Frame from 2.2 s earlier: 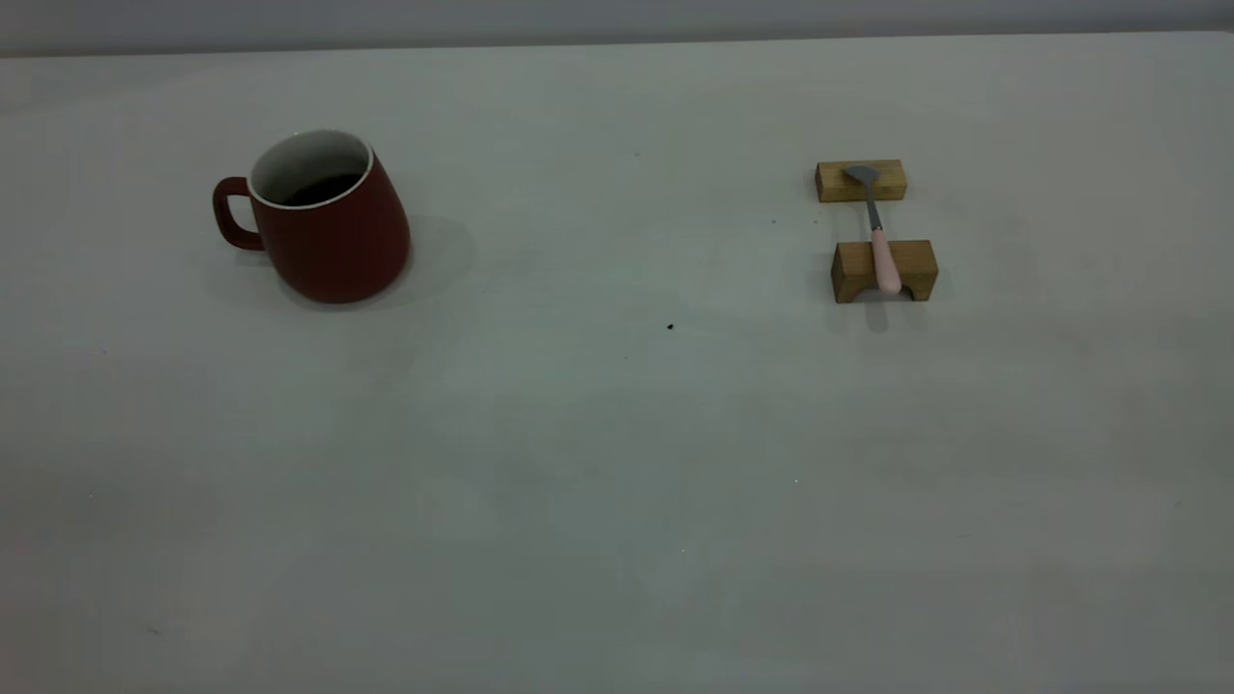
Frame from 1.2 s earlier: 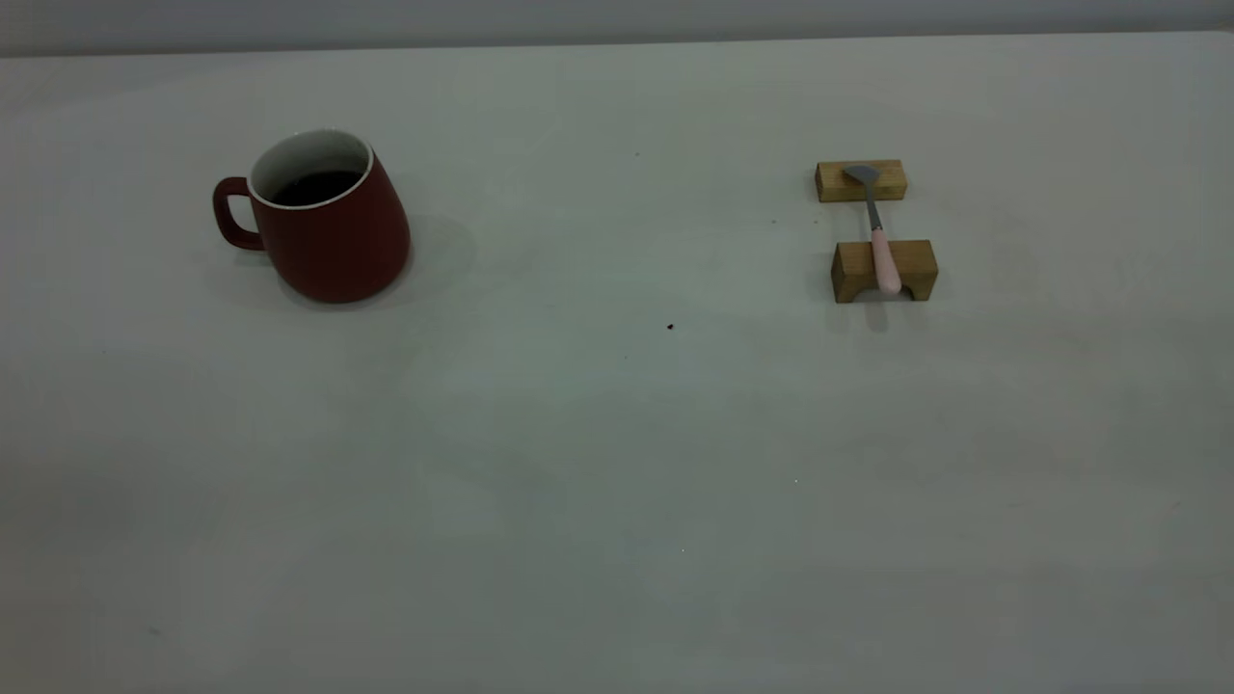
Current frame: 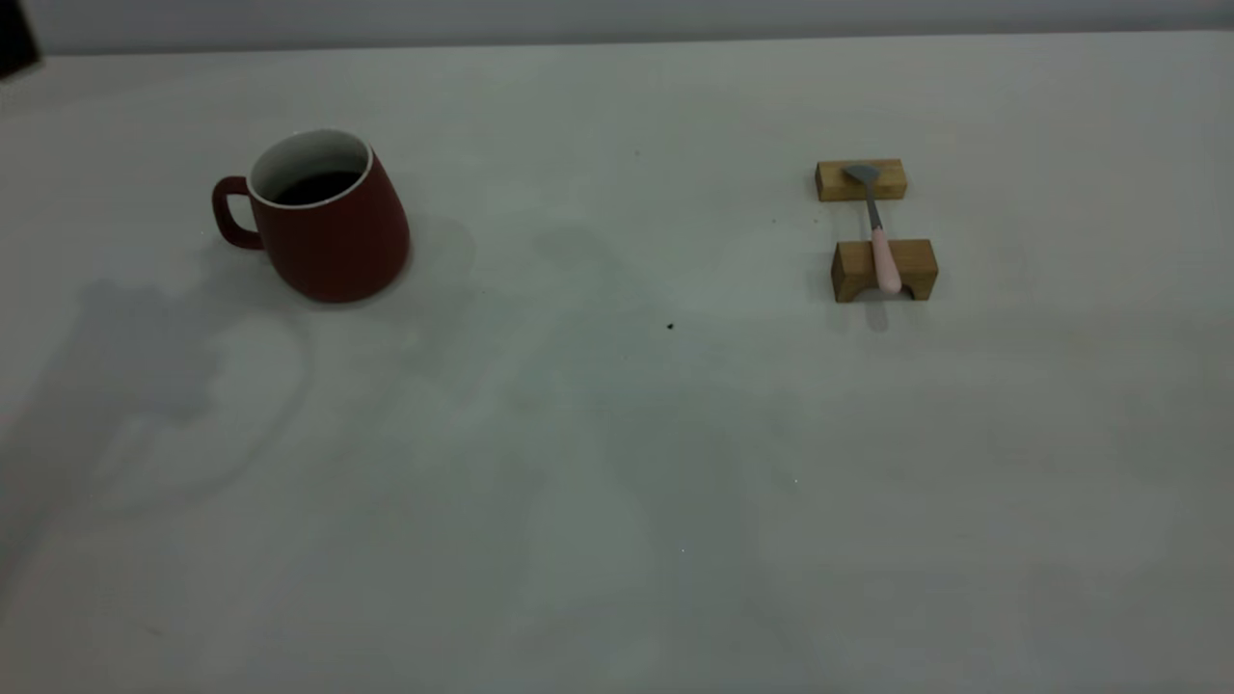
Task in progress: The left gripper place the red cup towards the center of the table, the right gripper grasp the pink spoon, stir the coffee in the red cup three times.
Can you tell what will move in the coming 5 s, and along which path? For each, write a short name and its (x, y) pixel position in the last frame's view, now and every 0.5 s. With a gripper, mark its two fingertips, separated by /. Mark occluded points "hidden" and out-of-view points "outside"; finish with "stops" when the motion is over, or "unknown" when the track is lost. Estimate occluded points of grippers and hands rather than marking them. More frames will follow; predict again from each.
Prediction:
red cup: (324, 218) (326, 218) (383, 226) (439, 233) (496, 241) (551, 254) stops
robot's left gripper: outside/(29, 58) (159, 79)/(154, 144) (247, 144)/(229, 204) (299, 167)/(278, 221) (444, 188)/(423, 244) (477, 143)/(467, 214) outside outside outside outside outside

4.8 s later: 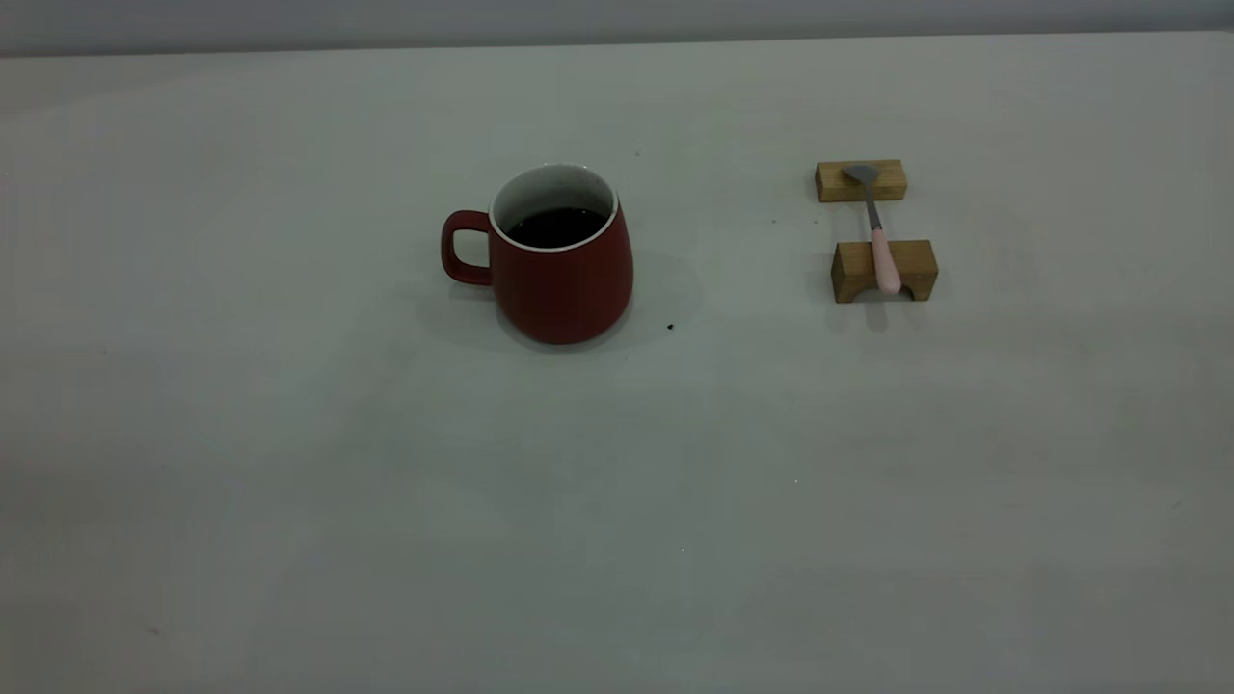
pink-handled spoon: (875, 229) (875, 229) (875, 229) (875, 229) (875, 229) (875, 229) (875, 229) (875, 229) (875, 229) (873, 213) (835, 193)
robot's right gripper: outside outside outside outside outside (1014, 147)/(1109, 140) (881, 251)/(960, 240) (851, 275)/(924, 263) (865, 289)/(930, 276) (893, 283)/(921, 276) (859, 155)/(879, 155)

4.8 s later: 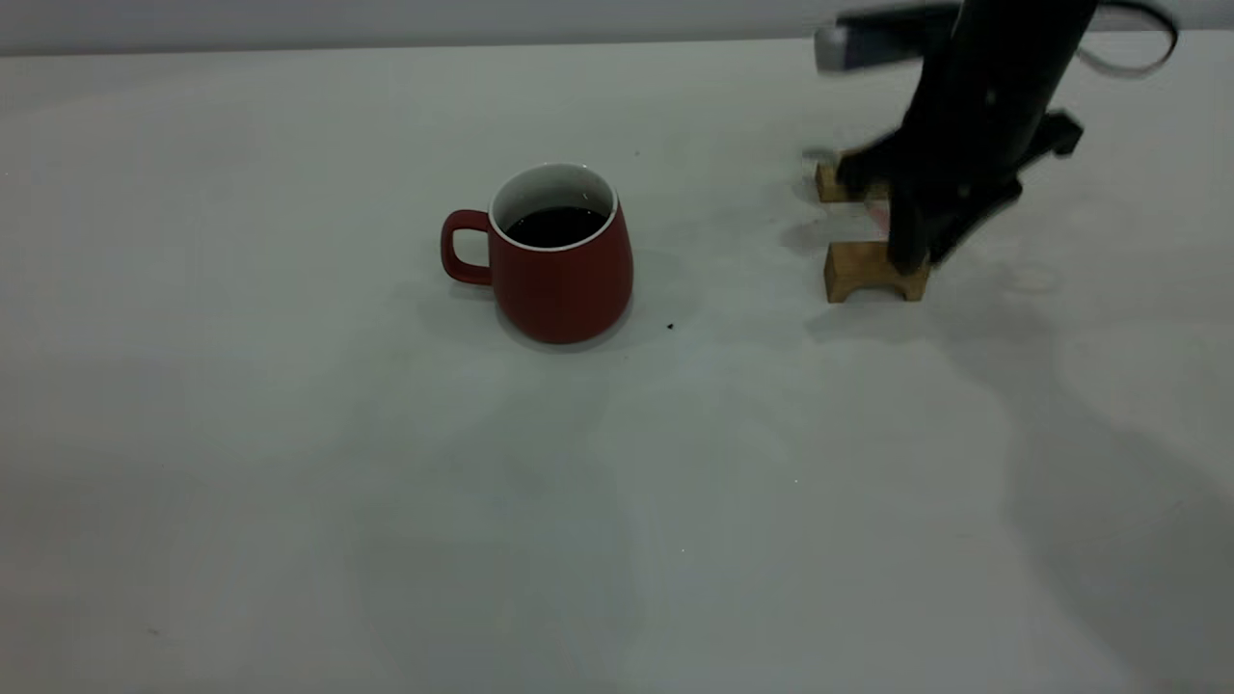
pink-handled spoon: (872, 199) (757, 181) (643, 163) (529, 145) (542, 164) (561, 184) (556, 207) (554, 209) (522, 198) (519, 207) (523, 232)
robot's right gripper: (902, 248)/(920, 243) outside/(650, 9) outside (465, 31)/(462, 50) (490, 61)/(489, 80) (456, 94)/(455, 114) (517, 122)/(515, 137) (512, 99)/(514, 120) (451, 103)/(450, 121) (476, 135)/(480, 156) (478, 137)/(495, 198)

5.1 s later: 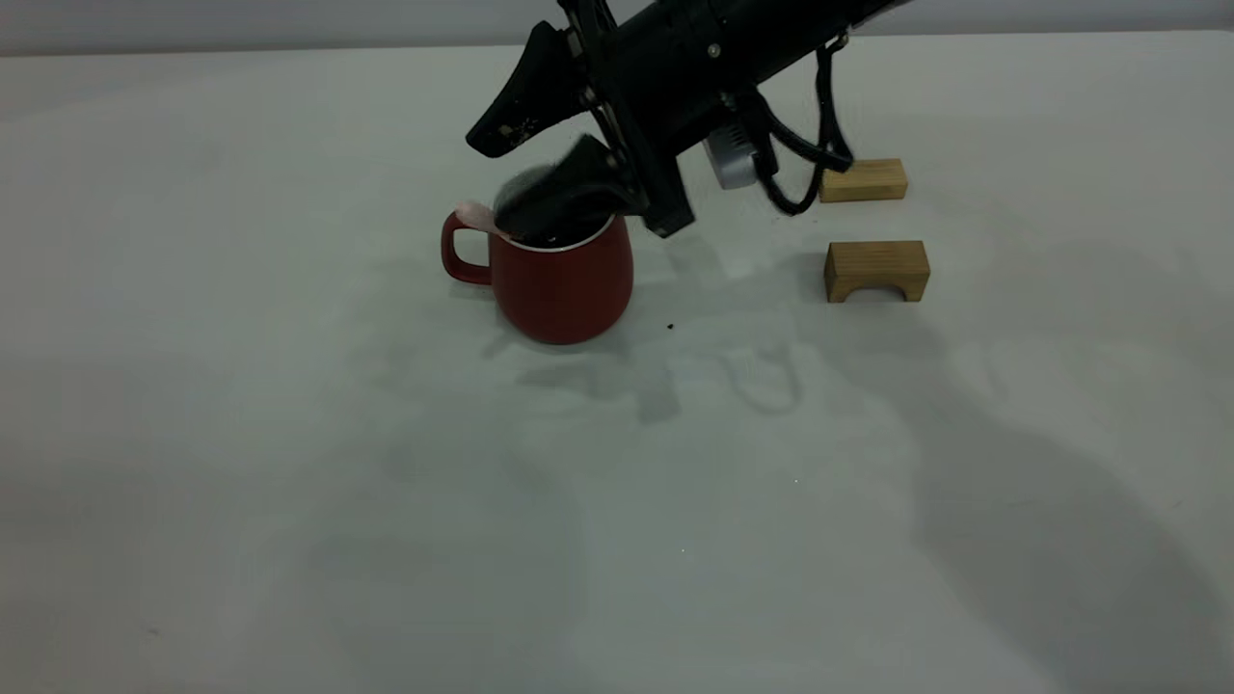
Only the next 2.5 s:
robot's right gripper: (483, 136)/(510, 217) outside outside outside outside outside

